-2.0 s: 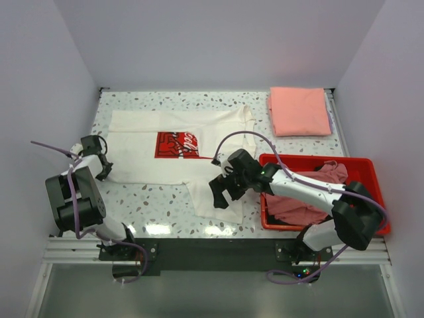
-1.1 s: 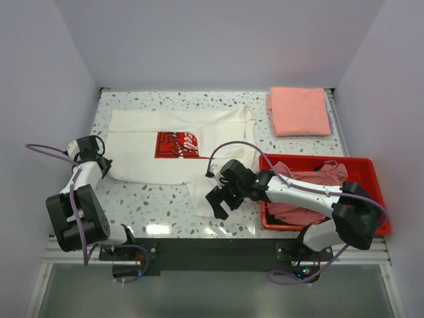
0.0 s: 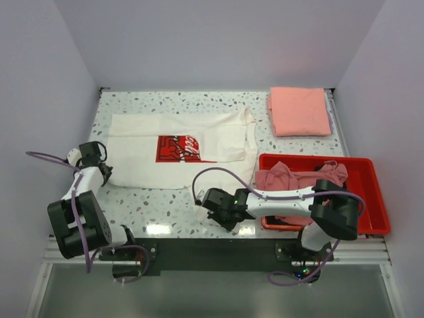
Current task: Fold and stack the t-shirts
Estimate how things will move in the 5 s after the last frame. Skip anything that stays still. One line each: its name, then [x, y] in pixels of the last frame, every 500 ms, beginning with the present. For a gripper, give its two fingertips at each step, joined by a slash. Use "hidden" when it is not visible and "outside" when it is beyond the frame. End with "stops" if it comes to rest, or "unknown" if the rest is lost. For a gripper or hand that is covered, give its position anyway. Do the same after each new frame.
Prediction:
white t-shirt with red print: [186, 157] [187, 167] [187, 162] [187, 154] [185, 149] [184, 147] [183, 146] stops
robot's left gripper: [104, 178]/[104, 178] [102, 187]/[102, 187] [104, 176]/[104, 176] [105, 162]/[105, 162] [105, 153]/[105, 153] [110, 142]/[110, 142] [111, 143]/[112, 143] [106, 144]/[110, 140] [96, 144]/[108, 127] [106, 150]/[119, 134] [113, 150]/[127, 134]
robot's right gripper: [226, 225]/[226, 225] [229, 235]/[229, 235] [224, 192]/[224, 191] [232, 154]/[232, 154] [232, 139]/[233, 139] [236, 128]/[236, 128] [235, 124]/[235, 124] [231, 122]/[231, 122] [224, 116]/[230, 113] [214, 121]/[232, 114] [217, 122]/[237, 116]

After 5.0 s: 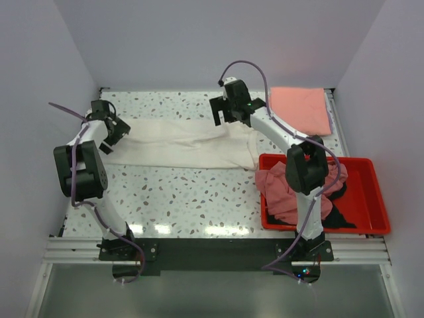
white t-shirt with red print: [181, 144] [181, 144] [181, 144] [181, 144] [181, 145] [183, 148] [182, 152] [180, 154] [180, 154] [198, 157] [205, 158]
robot's left gripper: [113, 150]/[126, 134] [114, 154]/[128, 139] [114, 155]/[128, 140] [117, 137]/[131, 122] [125, 151]/[139, 136] [151, 182]/[167, 169] [152, 195]/[170, 182] [151, 181]/[171, 172] [160, 190]/[180, 183] [197, 201]/[217, 197] [207, 206]/[228, 203]
robot's right gripper: [217, 121]/[237, 115] [206, 140]/[224, 136] [182, 126]/[199, 123] [208, 137]/[228, 136] [215, 138]/[234, 138] [199, 113]/[216, 112] [197, 113]/[214, 111] [201, 120]/[219, 117] [197, 143]/[215, 141] [201, 131]/[219, 129] [206, 130]/[223, 127]

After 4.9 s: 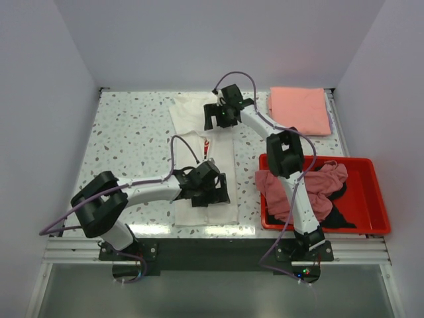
white t-shirt with red print: [205, 158] [205, 158] [205, 158] [205, 158] [205, 158] [205, 158] [207, 161] [208, 165] [208, 155] [207, 146] [207, 142]
robot's left gripper: [208, 205]/[229, 201] [192, 206]/[214, 202] [170, 223]/[189, 218] [176, 225]/[179, 224] [179, 225]/[179, 225] [179, 225]/[179, 225] [179, 227]/[179, 227] [179, 232]/[179, 232] [188, 198]/[188, 198] [187, 164]/[187, 164] [182, 153]/[182, 153]
robot's right gripper: [206, 129]/[223, 126] [215, 135]/[234, 130] [221, 188]/[241, 182] [223, 196]/[244, 190] [227, 219]/[242, 213] [235, 220]/[242, 218] [240, 223]/[241, 223] [241, 228]/[241, 228] [233, 197]/[233, 197] [235, 162]/[235, 162] [232, 146]/[232, 146]

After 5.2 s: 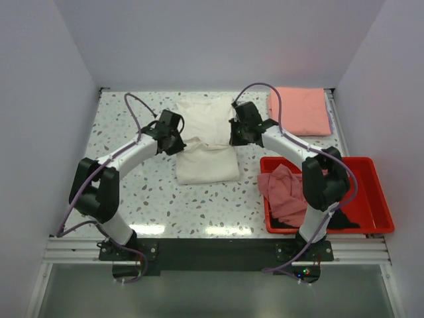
white t-shirt with red print: [207, 141] [207, 139] [207, 138] [207, 138] [207, 138] [207, 138] [207, 138] [207, 138] [207, 139] [203, 143] [198, 148]
robot's left gripper: [182, 150]/[182, 150] [182, 145]/[182, 145] [177, 146]/[186, 143] [168, 140]/[188, 132] [155, 174]/[174, 165] [153, 179]/[172, 169] [158, 178]/[176, 170] [168, 180]/[180, 175] [180, 177]/[183, 176] [176, 179]/[176, 179] [168, 188]/[168, 188]
robot's right gripper: [231, 143]/[231, 143] [233, 140]/[233, 140] [233, 139]/[236, 139] [225, 136]/[243, 136] [190, 155]/[206, 151] [176, 143]/[191, 139] [182, 133]/[197, 131] [221, 127]/[240, 128] [231, 143]/[251, 145] [229, 150]/[249, 150] [219, 189]/[237, 179]

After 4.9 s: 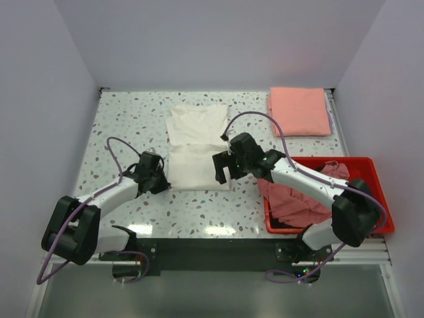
white t-shirt with red print: [199, 148] [196, 150] [196, 150] [199, 158] [203, 170] [204, 180] [201, 185] [200, 185] [199, 182] [200, 176] [200, 172]
robot's left gripper: [169, 187]/[169, 187] [167, 189]/[167, 189] [167, 190]/[167, 190] [167, 196]/[167, 196] [167, 206]/[167, 206] [159, 188]/[159, 188] [162, 175]/[162, 175] [169, 159]/[169, 159] [175, 148]/[175, 148] [179, 145]/[179, 145] [170, 142]/[186, 135]
robot's right gripper: [216, 179]/[236, 170] [224, 194]/[234, 188] [224, 195]/[228, 193] [227, 200]/[227, 200] [234, 217]/[234, 217] [234, 219]/[234, 219] [233, 207]/[233, 207] [234, 190]/[234, 190] [237, 176]/[237, 176] [237, 166]/[237, 166] [227, 153]/[244, 152]

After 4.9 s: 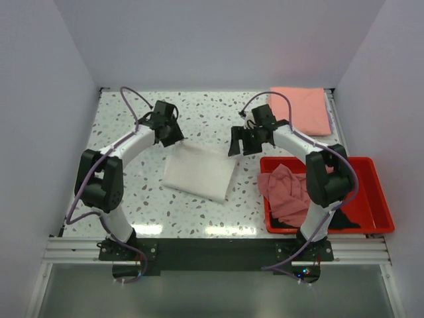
white t-shirt with red print: [200, 172] [200, 172] [200, 172] [197, 171] [197, 170] [197, 170] [197, 170] [194, 169] [196, 164] [207, 152] [237, 133]
robot's left gripper: [174, 142]/[183, 138] [175, 149]/[194, 141] [184, 153]/[202, 146] [176, 156]/[194, 147] [158, 141]/[177, 131] [139, 182]/[158, 169] [138, 185]/[157, 171] [137, 185]/[157, 172] [136, 185]/[155, 171] [132, 180]/[151, 166] [131, 181]/[150, 166]
robot's right gripper: [228, 155]/[243, 154] [221, 156]/[236, 153] [208, 175]/[224, 172] [207, 168]/[224, 165] [225, 142]/[246, 141] [225, 159]/[245, 159] [220, 170]/[235, 171] [214, 170]/[220, 170] [218, 159]/[219, 159] [229, 134]/[230, 134] [259, 116]/[260, 116]

